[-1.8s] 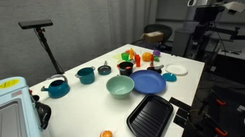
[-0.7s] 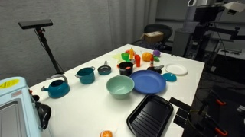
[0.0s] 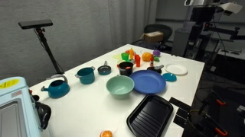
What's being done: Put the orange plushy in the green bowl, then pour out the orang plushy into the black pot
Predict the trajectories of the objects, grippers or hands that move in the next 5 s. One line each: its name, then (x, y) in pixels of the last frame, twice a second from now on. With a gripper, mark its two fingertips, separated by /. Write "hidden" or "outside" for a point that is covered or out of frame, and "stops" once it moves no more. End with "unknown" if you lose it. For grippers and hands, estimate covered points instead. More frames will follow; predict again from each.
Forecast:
gripper: (193, 44)/(190, 49) (164, 55)/(163, 61) (146, 78)/(148, 91) (144, 79)/(146, 91) (140, 81)/(141, 93) (122, 100)/(122, 117) (107, 117)/outside (106, 123)/outside (106, 122)/outside (106, 125)/outside (107, 130)/(108, 135)

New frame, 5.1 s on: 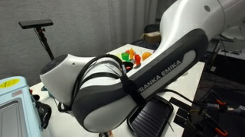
orange plushy: (106, 135) (103, 107) (100, 79) (114, 75) (115, 83) (117, 89) (116, 90) stops
gripper: (107, 131)/(108, 133) (100, 110)/(100, 111) (100, 76)/(100, 77) (117, 72)/(117, 73) (125, 81)/(123, 83) (127, 80)/(120, 86) (118, 81)/(107, 91) (119, 87)/(110, 99) (116, 88)/(108, 101) (113, 90)/(107, 101) (111, 92)/(109, 95)

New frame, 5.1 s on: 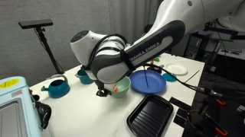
orange plushy: (114, 89) (109, 84) hidden hidden hidden hidden hidden (119, 60) (116, 62) stops
green bowl: (117, 86) (112, 79) (103, 66) (109, 59) (126, 56) (129, 54) (124, 56) (119, 57) (115, 59) stops
gripper: (110, 93)/(110, 94) (106, 87)/(105, 88) (95, 67)/(94, 67) (101, 54)/(100, 54) (122, 54)/(121, 54) (122, 53)/(121, 54) (117, 55)/(117, 56) (110, 58)/(109, 58) (107, 60)/(106, 60) stops

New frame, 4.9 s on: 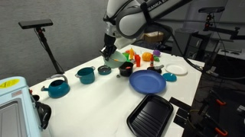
orange plushy: (116, 62) hidden hidden hidden hidden hidden (123, 67) (123, 67) (123, 67) (123, 67) hidden
green bowl: (115, 59) (117, 57) (118, 56) (117, 57) (119, 54) (122, 54) (119, 53) (109, 55) (104, 65) (102, 75) (100, 82)
gripper: (107, 60)/(107, 60) (114, 60)/(113, 61) (112, 52)/(111, 52) (113, 53)/(113, 53) (118, 48)/(118, 48) (121, 47)/(121, 46) (121, 49)/(120, 49) (106, 48)/(105, 48) (98, 66)/(97, 66) (102, 78)/(101, 79) (103, 87)/(103, 88)

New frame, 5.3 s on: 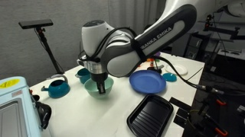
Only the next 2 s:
green bowl: (99, 87) (96, 94) stops
gripper: (101, 93)/(101, 94) (100, 100)/(101, 102) (98, 94)/(102, 103) (96, 68)/(94, 81) (105, 49)/(97, 59)

